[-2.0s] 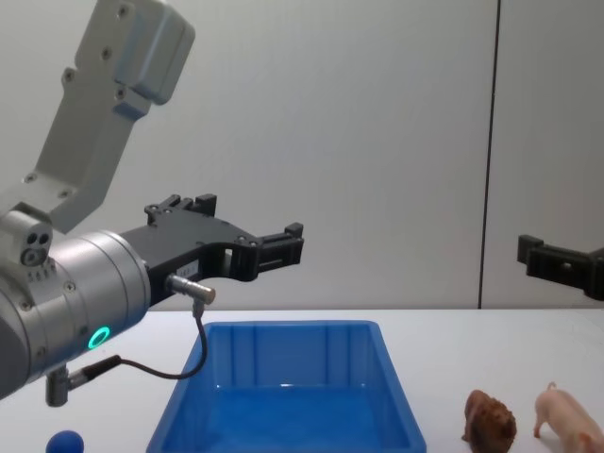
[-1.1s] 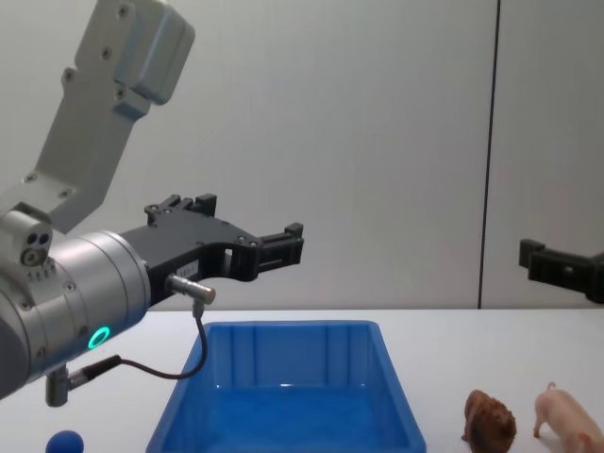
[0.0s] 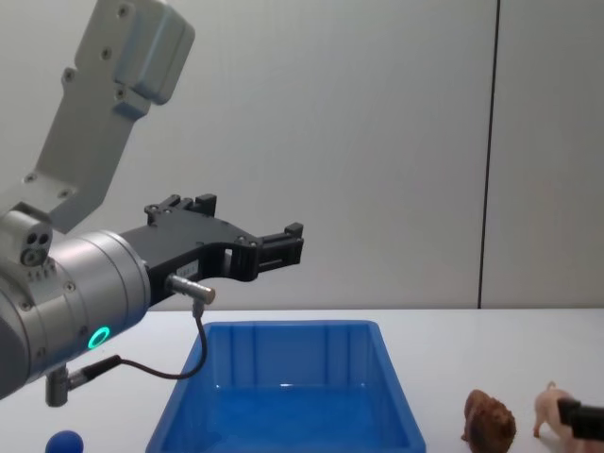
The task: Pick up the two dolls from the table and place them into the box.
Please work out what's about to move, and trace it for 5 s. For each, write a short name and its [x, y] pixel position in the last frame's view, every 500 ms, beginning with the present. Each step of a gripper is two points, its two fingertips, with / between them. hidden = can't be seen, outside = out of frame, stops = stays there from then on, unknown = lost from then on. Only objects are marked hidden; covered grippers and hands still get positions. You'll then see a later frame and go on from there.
pink toy pig: [571, 424] [568, 416] [566, 409] [554, 385] [507, 297] [421, 274] [303, 386] [254, 406] stops
right gripper: [564, 411]/[602, 385] [561, 417]/[599, 395] [558, 422]/[594, 405] [547, 408]/[581, 396] [501, 317]/[538, 307] [417, 272]/[459, 262] [320, 293]/[369, 277] [321, 300]/[387, 277] [386, 323]/[453, 298] [437, 380]/[505, 351] [453, 423]/[511, 395]

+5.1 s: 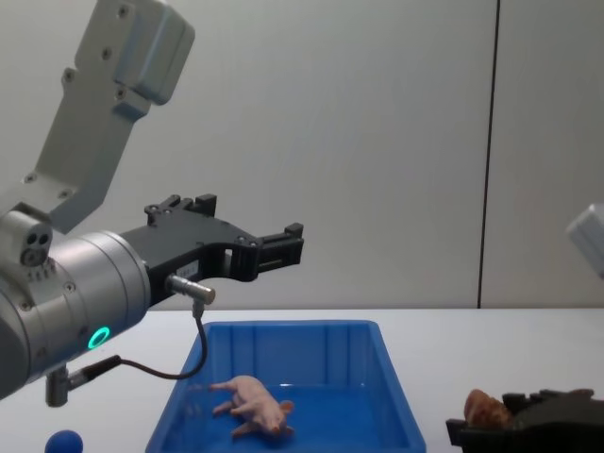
pink toy pig: [254, 406] [254, 406] [254, 406] [254, 406] [249, 405] [243, 404] stops
brown toy lion: [490, 424] [483, 413] [443, 332] [403, 250] [358, 301] [312, 385] [285, 435] stops
left gripper: [208, 204]/[295, 233] [208, 204]/[295, 233] [208, 204]/[295, 233] [208, 204]/[295, 233] [208, 204]/[295, 233] [208, 204]/[295, 233] [208, 204]/[295, 233] [187, 210]/[275, 240] [123, 246]/[215, 278] [42, 313]/[139, 346] [17, 400]/[114, 430]
right gripper: [454, 431]/[510, 404] [467, 429]/[503, 411] [426, 346]/[462, 329] [384, 263]/[422, 247] [366, 257]/[413, 238] [354, 270]/[413, 248] [372, 282]/[437, 257] [418, 289]/[483, 264] [433, 292]/[499, 266] [439, 293]/[504, 267] [440, 293]/[505, 267]

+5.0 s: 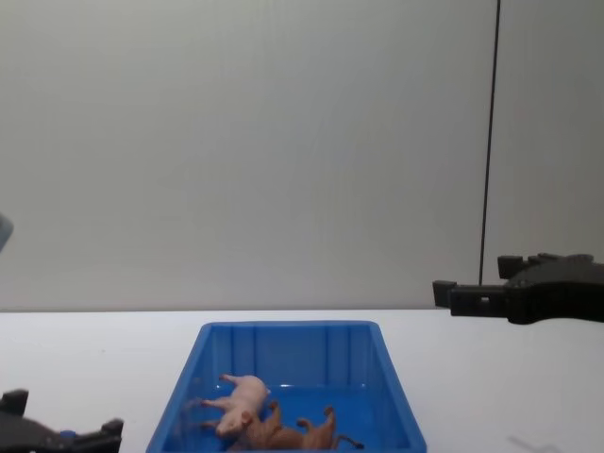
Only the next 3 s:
round blue doll: [64, 450] [64, 450] [62, 449] [72, 417] [138, 342] [211, 348] [218, 423]
left gripper: [17, 400]/[114, 430] [19, 443]/[115, 451] [33, 450]/[92, 451] [55, 418]/[96, 424] [124, 337]/[170, 350] [223, 273]/[282, 296] [270, 249]/[346, 281]

